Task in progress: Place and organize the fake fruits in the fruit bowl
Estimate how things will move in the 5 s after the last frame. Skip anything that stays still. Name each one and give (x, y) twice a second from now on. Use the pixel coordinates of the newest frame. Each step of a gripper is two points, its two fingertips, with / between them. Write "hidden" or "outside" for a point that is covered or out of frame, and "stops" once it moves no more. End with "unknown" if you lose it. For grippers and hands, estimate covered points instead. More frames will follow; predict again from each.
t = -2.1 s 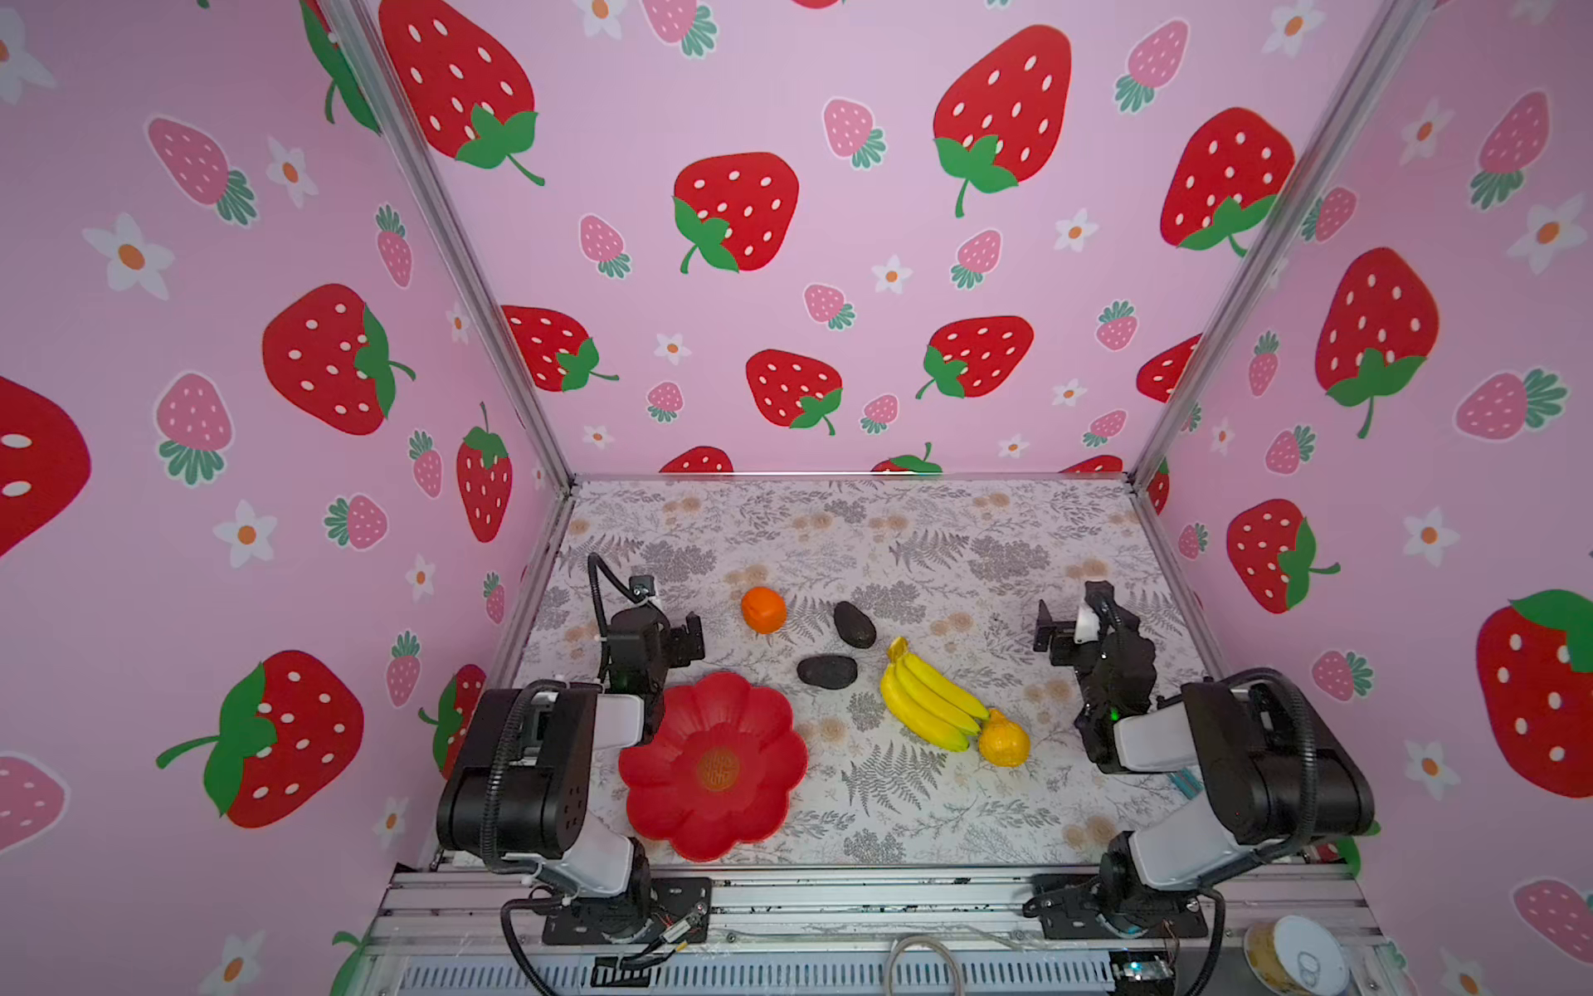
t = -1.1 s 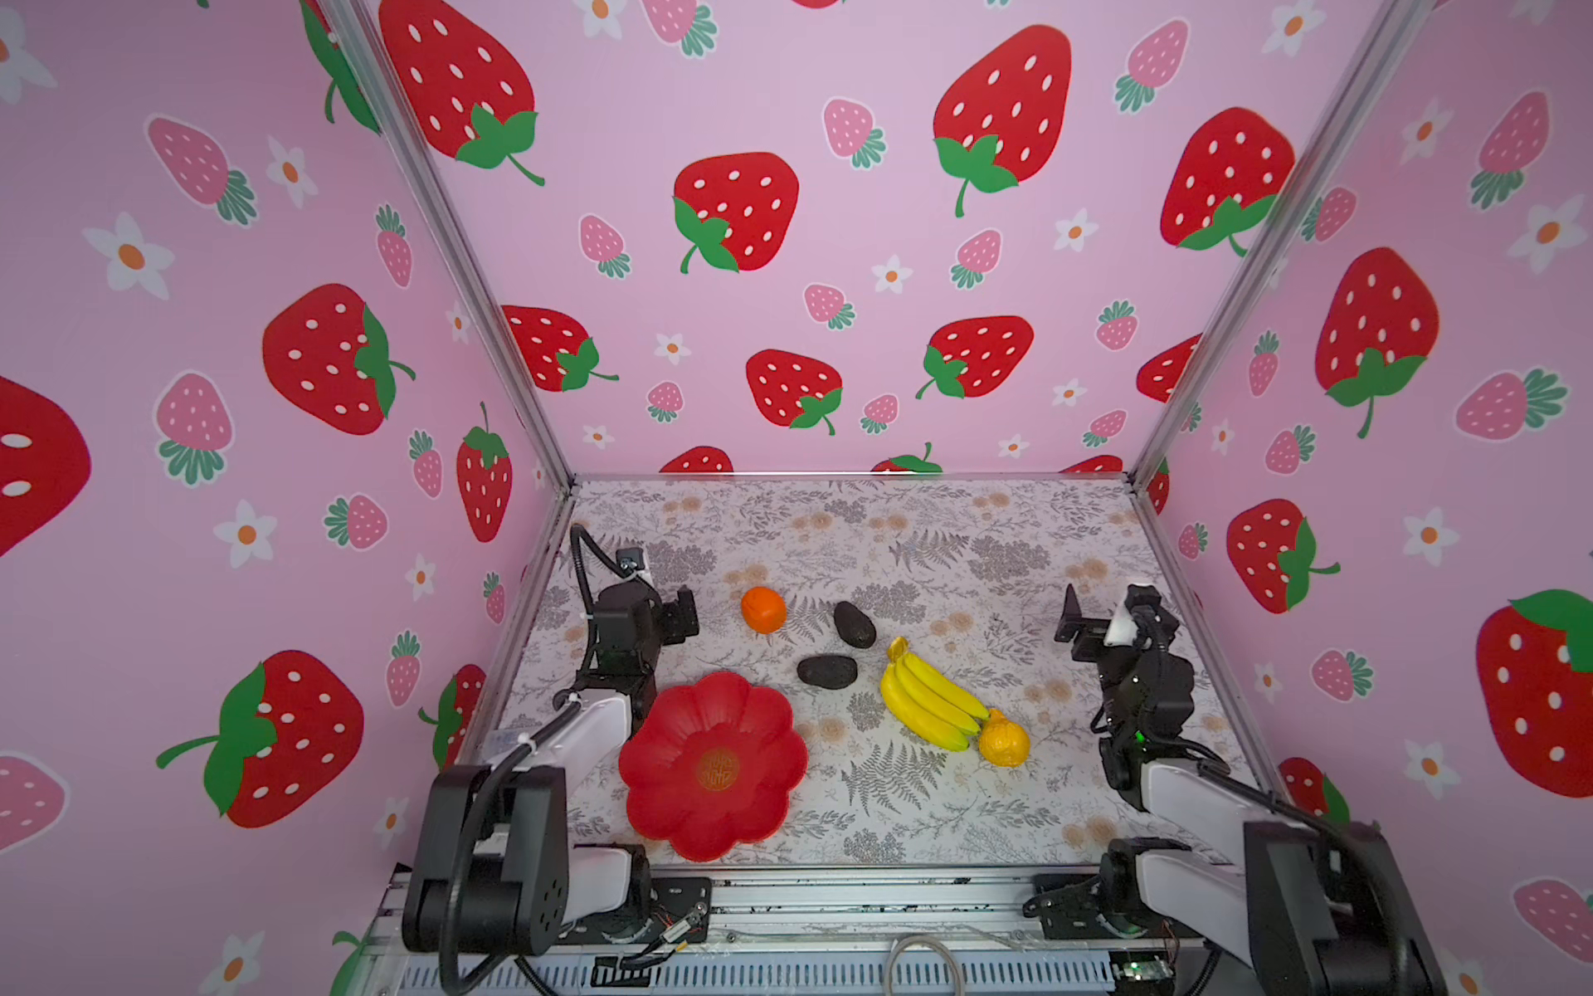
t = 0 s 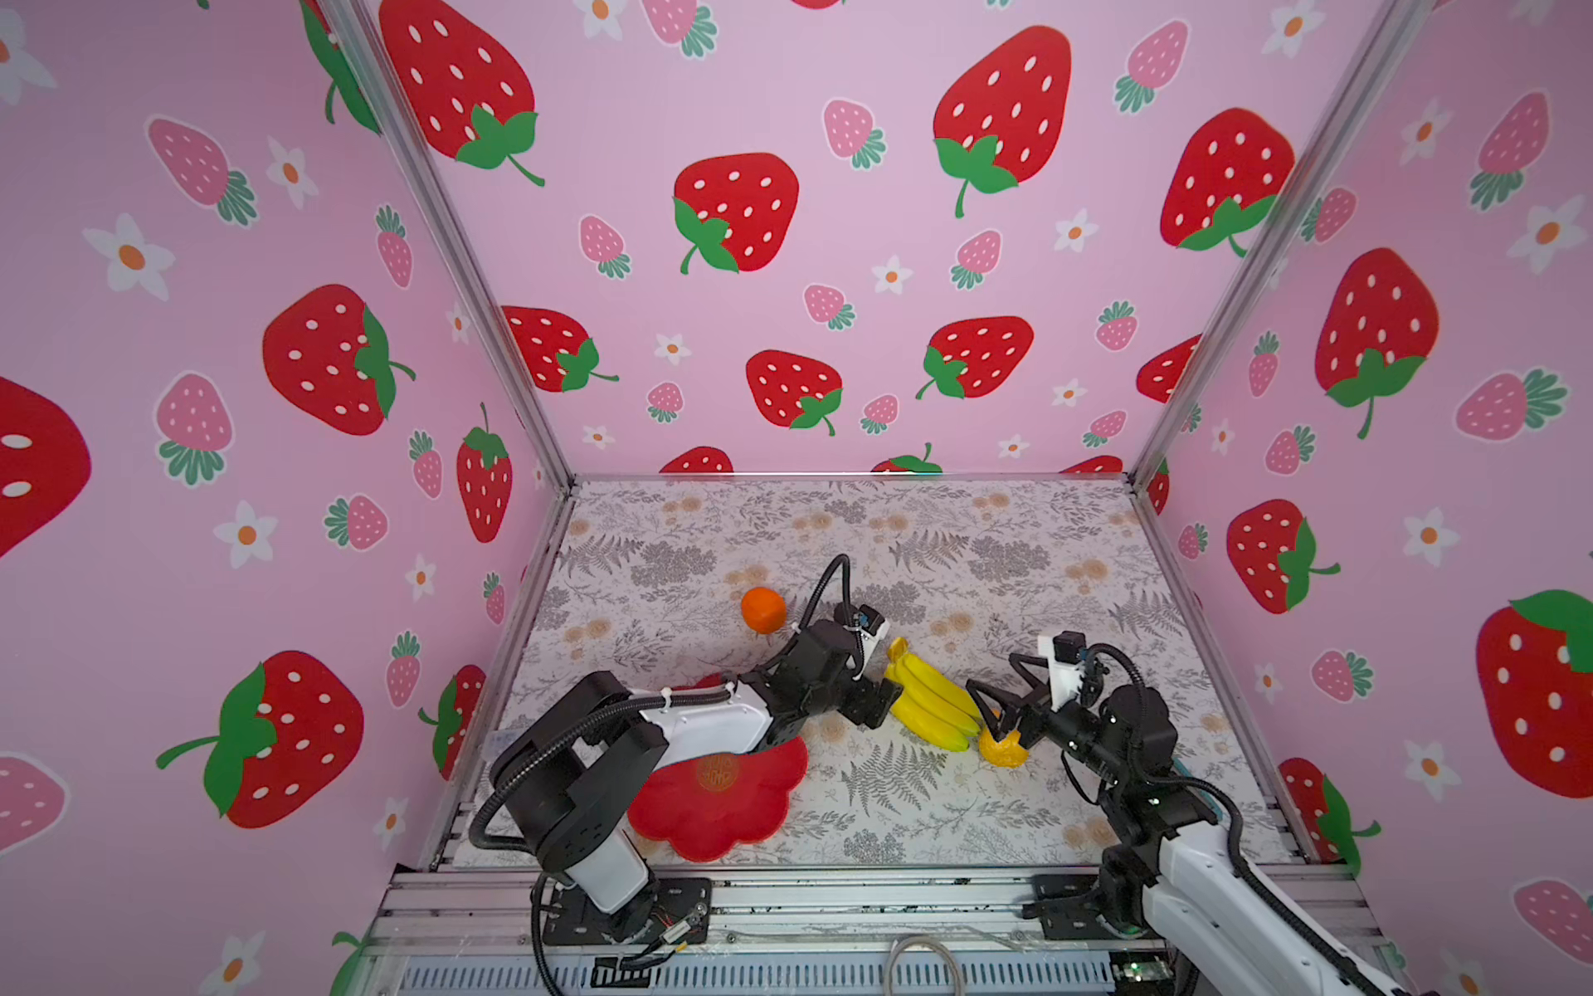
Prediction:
yellow banana bunch: (931, 697) (929, 696) (926, 695) (923, 694) (920, 693) (919, 695) (919, 695) (919, 695) (899, 700) (789, 725) (734, 747)
robot's left gripper: (860, 659)/(900, 687) (877, 654)/(906, 674) (893, 642)/(901, 648) (892, 645)/(912, 661) (902, 640)/(922, 658) (900, 646)/(923, 668) (873, 673)/(899, 692) (860, 661)/(891, 682) (830, 652)/(884, 684) (722, 695)/(787, 708) (633, 712)/(706, 714)
robot's right gripper: (968, 681)/(1006, 659) (968, 682)/(1005, 659) (967, 682)/(1005, 659) (965, 681)/(1002, 656) (967, 681)/(1004, 655) (968, 678)/(1011, 663) (941, 682)/(978, 671) (940, 665)/(959, 660) (941, 658)/(945, 657) (807, 662)/(809, 659) (719, 708)/(722, 704)

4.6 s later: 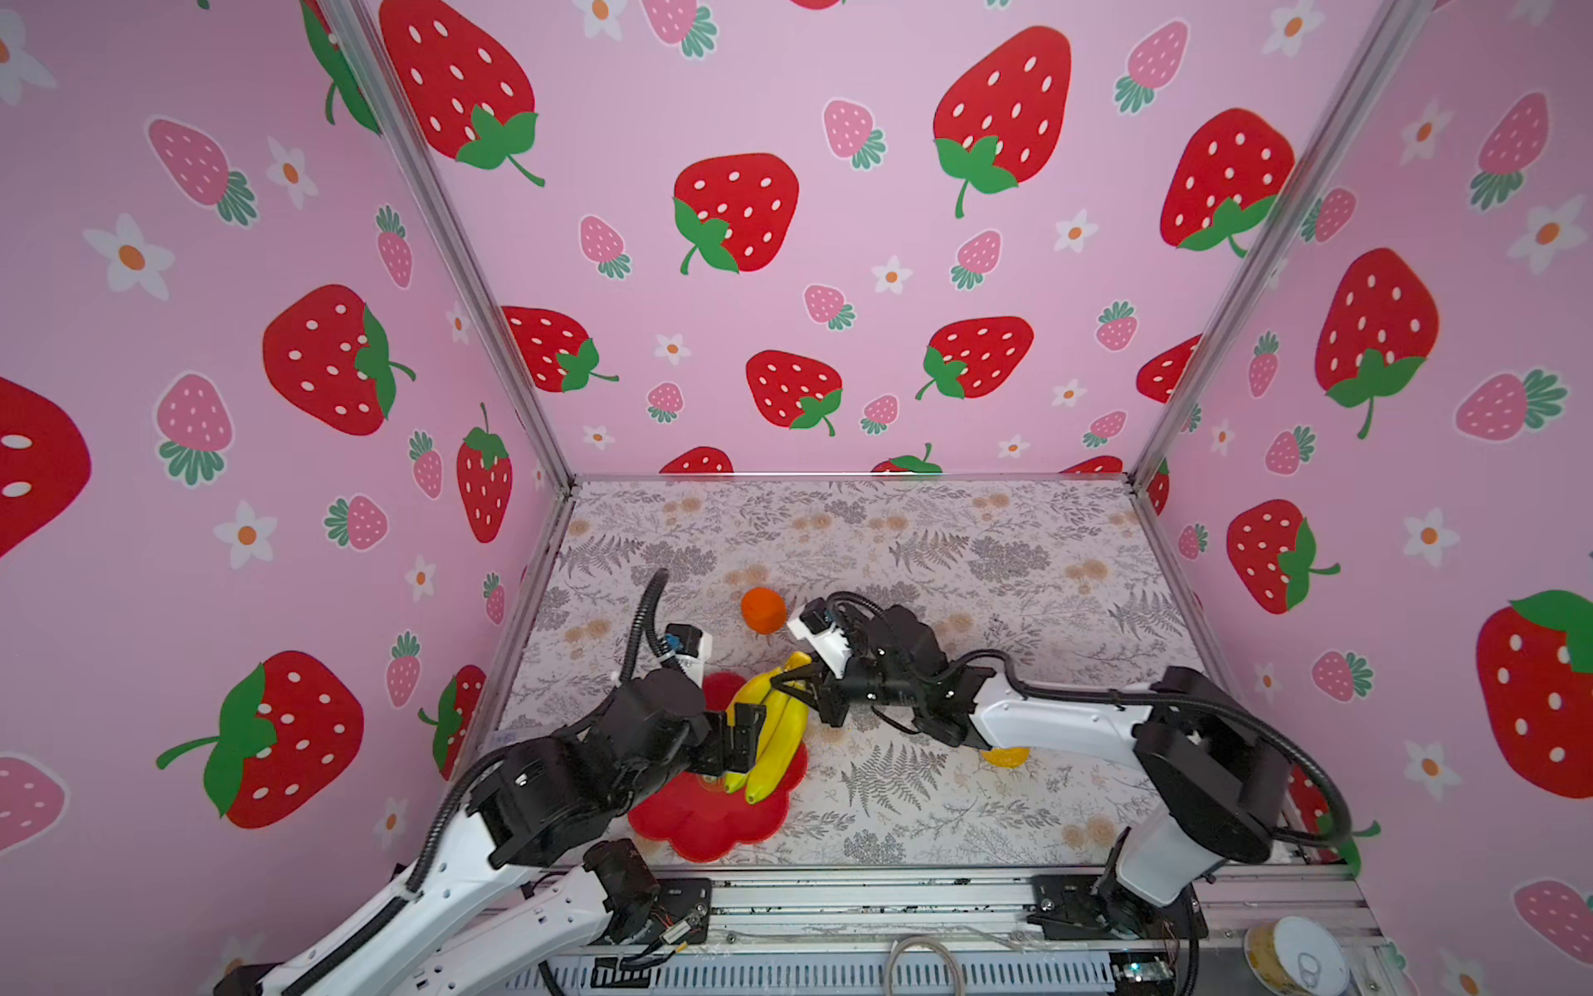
yellow banana bunch: (767, 730) (725, 751) (714, 755) (714, 752) (714, 752) (714, 752) (714, 752) (714, 752) (716, 752) (724, 757) (727, 762)
orange: (764, 608) (764, 608) (764, 608) (764, 608) (764, 608) (764, 610) (718, 614) hidden hidden hidden hidden
robot's left gripper: (696, 701)/(763, 710) (631, 713)/(704, 714) (626, 707)/(700, 707) (674, 585)/(750, 587) (736, 597)/(789, 586) (740, 609)/(789, 598) (726, 598)/(765, 588) (647, 691)/(693, 677) (653, 728)/(699, 711) (652, 731)/(702, 713) (659, 696)/(724, 682)
robot's right gripper: (775, 678)/(778, 674) (720, 709)/(723, 705) (719, 715)/(738, 690) (771, 689)/(806, 645) (876, 710)/(917, 676) (879, 719)/(920, 687) (859, 703)/(896, 668) (802, 722)/(824, 674) (802, 729)/(823, 680) (810, 739)/(832, 691) (879, 680)/(924, 662)

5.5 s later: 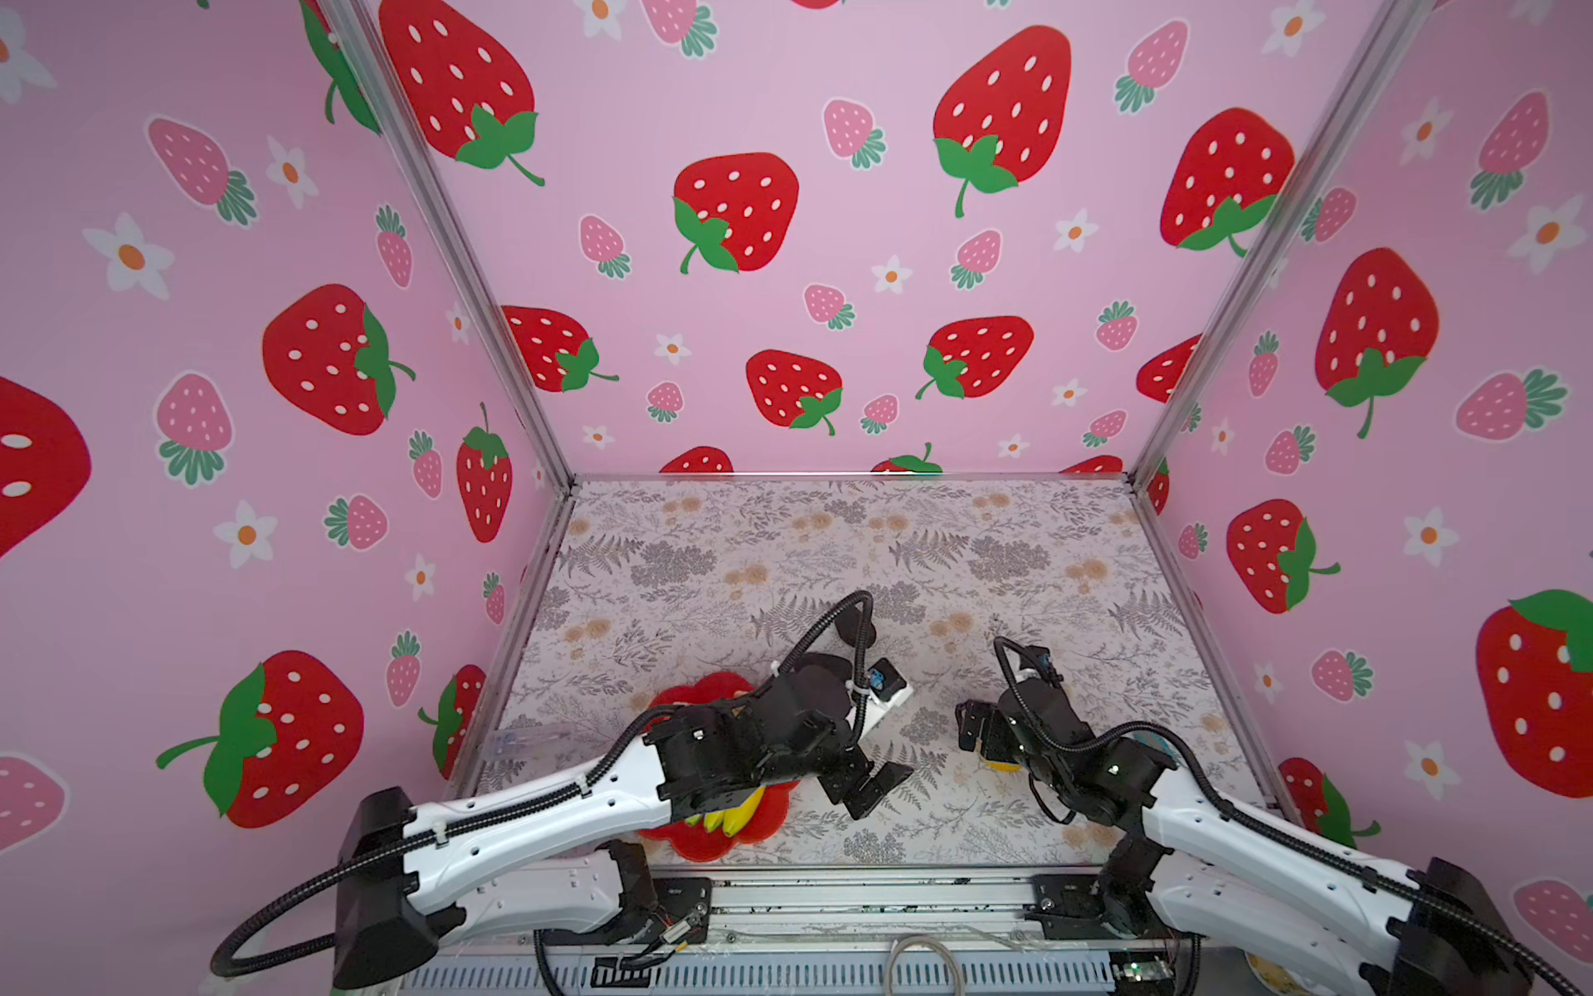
yellow pear: (1003, 740) (998, 740) (953, 705) (806, 714) (676, 747) (661, 766) stops
robot's left gripper: (864, 702)/(907, 766) (888, 708)/(925, 775) (853, 690)/(897, 751) (635, 661)/(712, 666) (568, 697)/(651, 692) (572, 702)/(654, 697) (573, 700)/(656, 696) (587, 656)/(670, 656) (731, 662)/(798, 679) stops
robot's right gripper: (959, 707)/(1016, 719) (972, 747)/(1024, 757) (937, 724)/(974, 720) (748, 752)/(771, 714) (658, 776)/(677, 735) (660, 795)/(677, 756) (657, 801)/(680, 745) (711, 700)/(748, 650) (808, 674)/(851, 641) (814, 686)/(849, 659) (814, 682)/(835, 665)

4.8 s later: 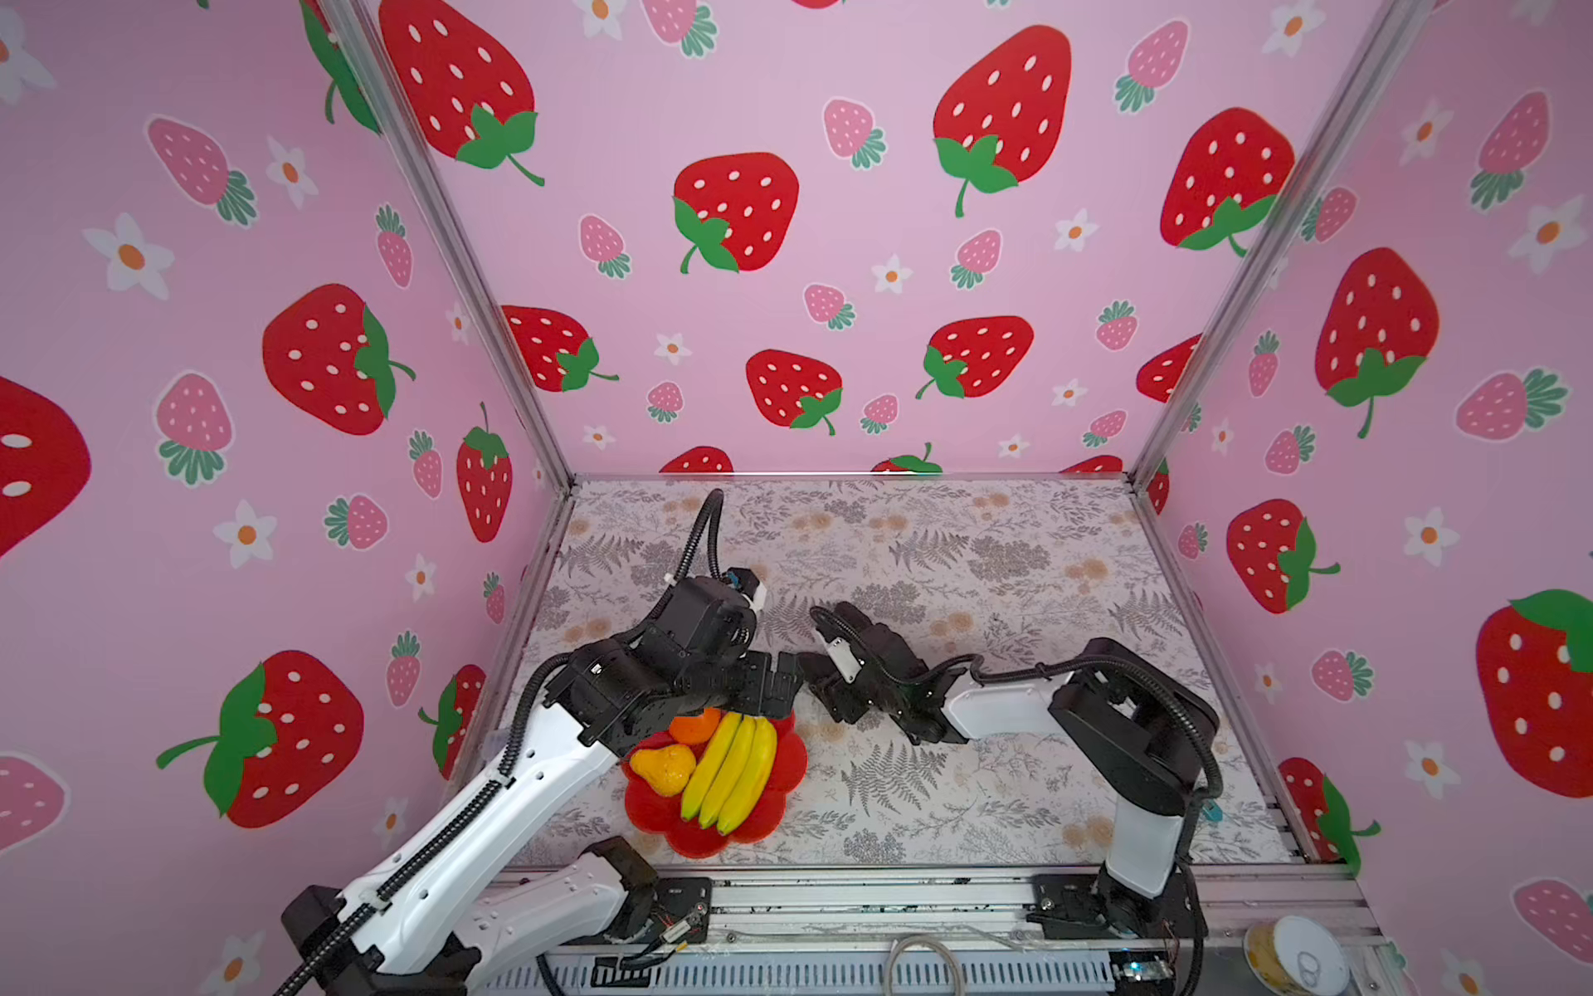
dark avocado: (821, 670) (815, 678) (797, 709) (774, 760) (767, 764) stops
dark avocado: (854, 622) (854, 622) (854, 622) (854, 622) (854, 622) (854, 622) (852, 623) (849, 631) (835, 673) (781, 769) (765, 788)
robot's left gripper: (735, 663)/(799, 676) (732, 666)/(796, 678) (688, 713)/(755, 717) (677, 719)/(746, 721) (679, 718)/(747, 721) (745, 670)/(808, 676) (765, 638)/(827, 646) (754, 635)/(817, 642) (691, 690)/(758, 697) (644, 733)/(715, 732) (631, 739)/(703, 735)
robot's right gripper: (812, 684)/(841, 661) (822, 687)/(841, 670) (789, 743)/(804, 717) (776, 776)/(790, 749) (766, 776)/(794, 727) (830, 647)/(874, 619) (835, 629)/(872, 609) (844, 634)/(862, 623) (823, 694)/(837, 672) (779, 788)/(790, 759) (740, 820)/(751, 790)

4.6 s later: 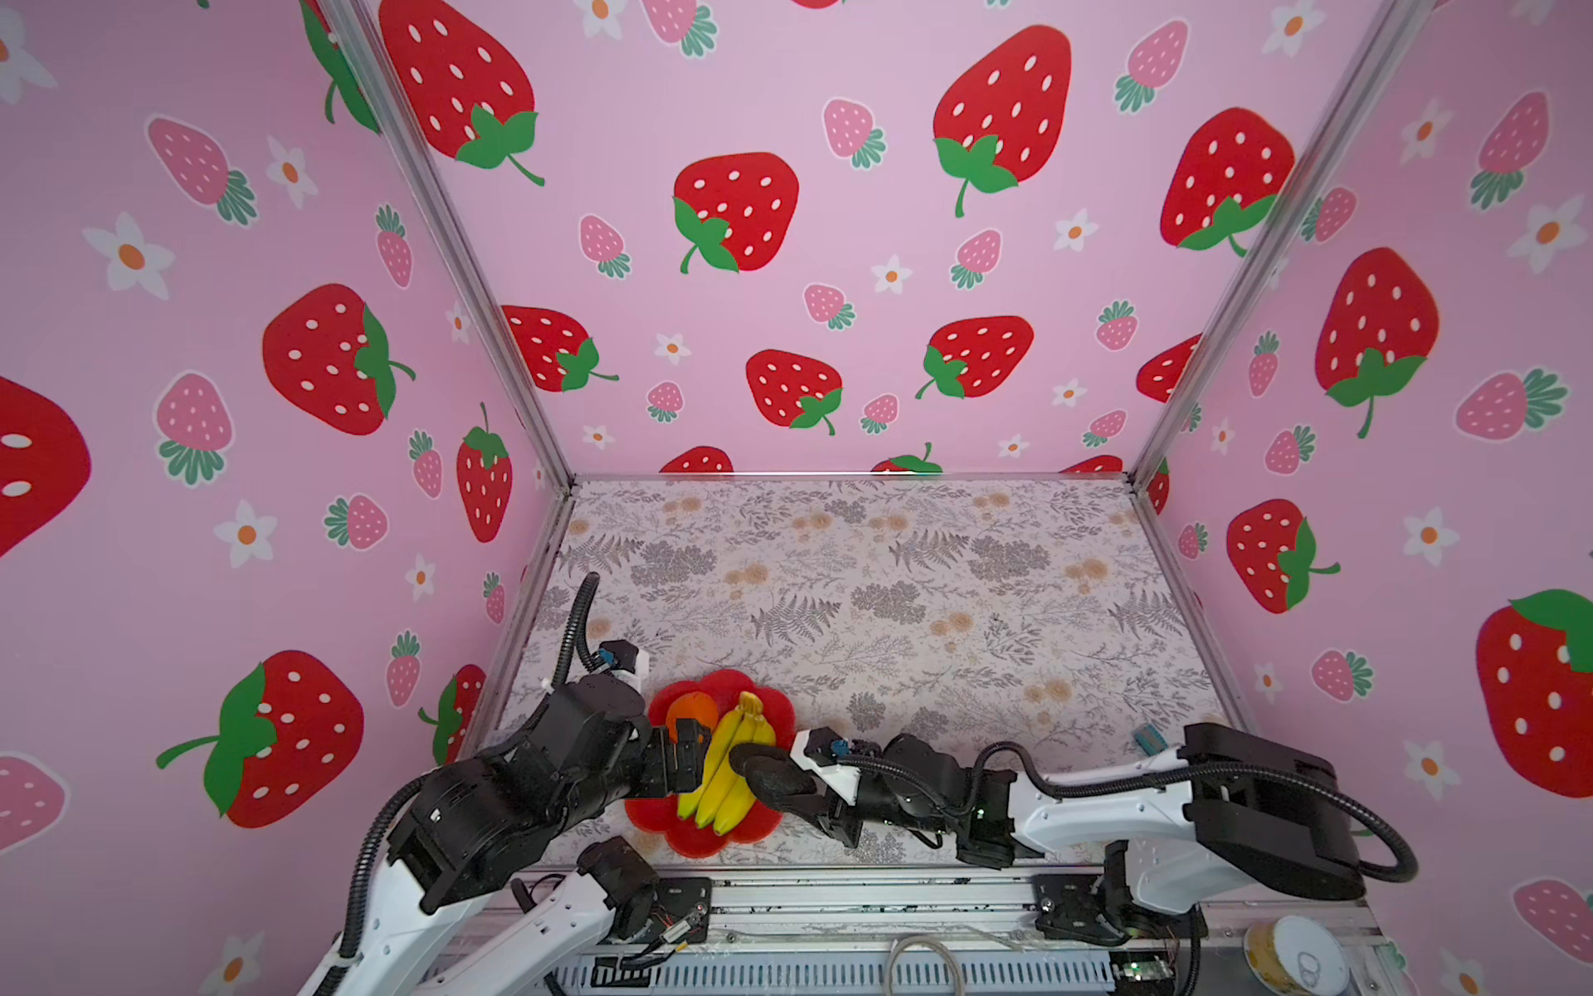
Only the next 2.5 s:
dark avocado: (774, 782) (764, 790) (753, 797) stops
robot's left gripper: (637, 737)/(708, 734) (630, 739)/(703, 734) (638, 724)/(710, 720) (629, 630)/(699, 622) (607, 646)/(665, 627) (627, 618)/(684, 610)
robot's right gripper: (776, 800)/(787, 770) (740, 820)/(750, 790) (737, 822)/(759, 764) (871, 668)/(920, 633) (1045, 611)/(1107, 616) (1041, 613)/(1101, 613)

